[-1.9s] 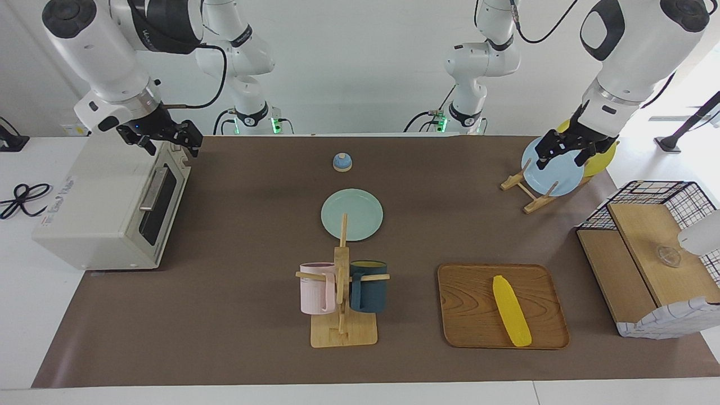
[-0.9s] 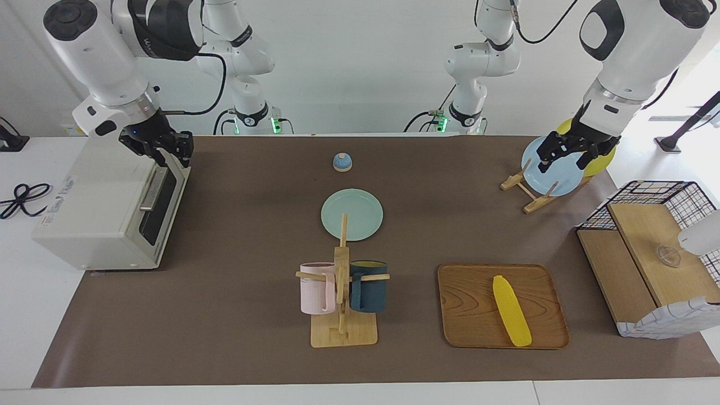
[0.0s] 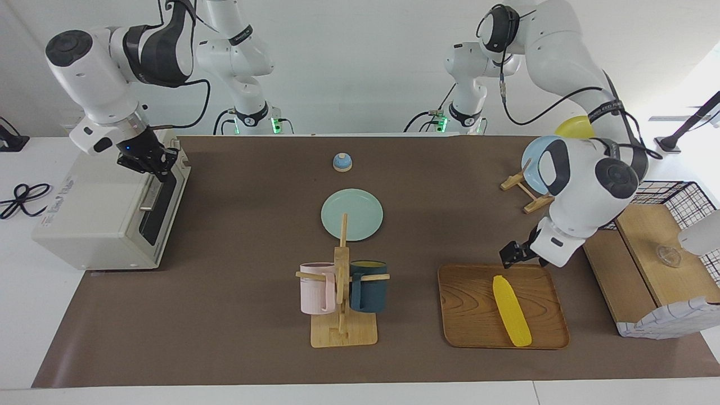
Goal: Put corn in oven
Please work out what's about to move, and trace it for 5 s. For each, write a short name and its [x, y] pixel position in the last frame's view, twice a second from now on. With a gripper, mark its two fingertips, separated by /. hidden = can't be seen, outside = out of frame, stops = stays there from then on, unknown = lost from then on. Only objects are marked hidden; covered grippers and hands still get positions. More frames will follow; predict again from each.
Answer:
yellow corn cob: [512, 311] [512, 311] [512, 311] [512, 311] [509, 307] [481, 258] [391, 223] [355, 211] stops
toaster oven glass door: [161, 205] [161, 205] [161, 205] [162, 205] [172, 207] [183, 212] [191, 217] [195, 220] stops
robot's left gripper: [507, 265]/[540, 263] [504, 302]/[536, 299] [497, 311]/[529, 309] [496, 317]/[525, 315] [499, 316]/[518, 315] [474, 265]/[493, 265] [378, 225]/[396, 226] [341, 213]/[358, 215] [341, 216]/[358, 218] [347, 218]/[376, 220] [432, 214]/[465, 209]
robot's right gripper: [164, 179]/[164, 179] [160, 183]/[160, 183] [157, 186]/[158, 186] [164, 187]/[164, 187] [194, 196]/[194, 196] [214, 208]/[214, 208] [223, 216]/[223, 215] [229, 220]/[229, 220] [231, 220]/[232, 220] [266, 217]/[266, 217] [290, 206]/[307, 205]

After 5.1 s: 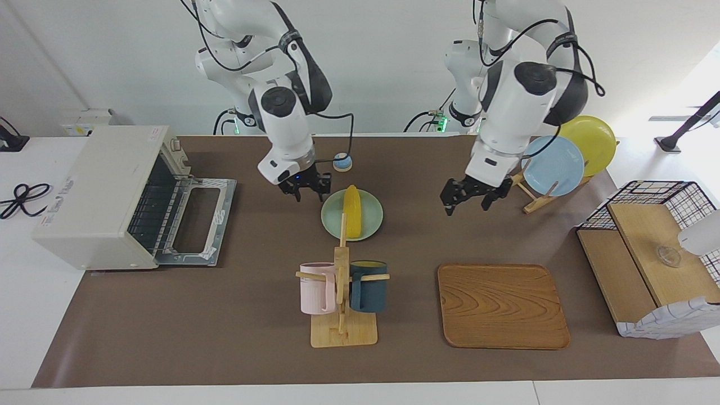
yellow corn cob: [353, 213] [353, 213] [353, 213] [352, 209] [336, 206] [296, 204] [227, 181] [157, 195] [148, 204] [156, 202] [162, 201]
light green plate: [351, 215] [351, 215] [351, 215] [350, 210] [339, 207] [301, 206] [234, 181] [165, 195] [157, 204] [164, 202] [165, 202]
robot's left gripper: [452, 214]/[485, 209] [520, 193]/[555, 190] [525, 159]/[560, 156] [529, 158]/[563, 154] [530, 166]/[564, 161] [532, 166]/[566, 162] [535, 167]/[569, 162] [534, 164]/[568, 159] [533, 159]/[568, 154] stops
robot's right gripper: [301, 200]/[322, 200] [361, 188]/[392, 191] [374, 207]/[393, 209] [372, 207]/[382, 208] [369, 205]/[370, 205] [330, 203]/[331, 203] [265, 182]/[266, 183] [191, 190]/[192, 190] [187, 199]/[188, 199] [179, 199]/[190, 200] [201, 197]/[209, 197]

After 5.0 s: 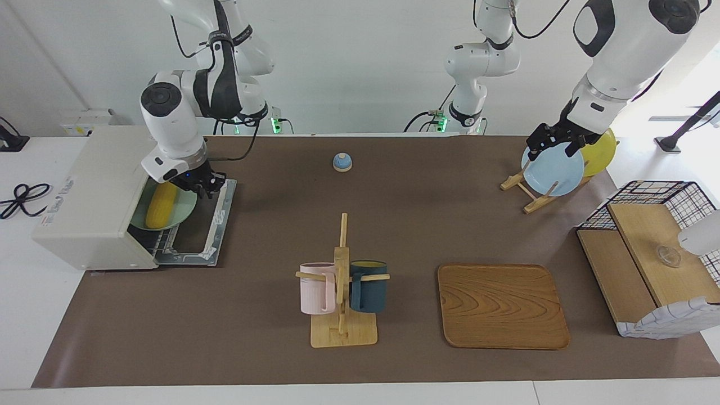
yellow corn cob: [162, 201] [162, 201] [162, 201] [162, 201] [158, 201] [147, 198] hidden hidden hidden hidden hidden
toaster oven glass door: [198, 222] [198, 222] [198, 222] [198, 221] [194, 219] [180, 212] [169, 208] [161, 205] stops
robot's right gripper: [202, 197]/[210, 197] [239, 197]/[240, 197] [244, 200]/[244, 201] [238, 201]/[238, 201] [233, 195]/[233, 195] [206, 185]/[206, 185] [171, 169]/[171, 169] [168, 152]/[169, 152] [184, 148]/[193, 147] [172, 148]/[210, 146] [166, 152]/[207, 152]

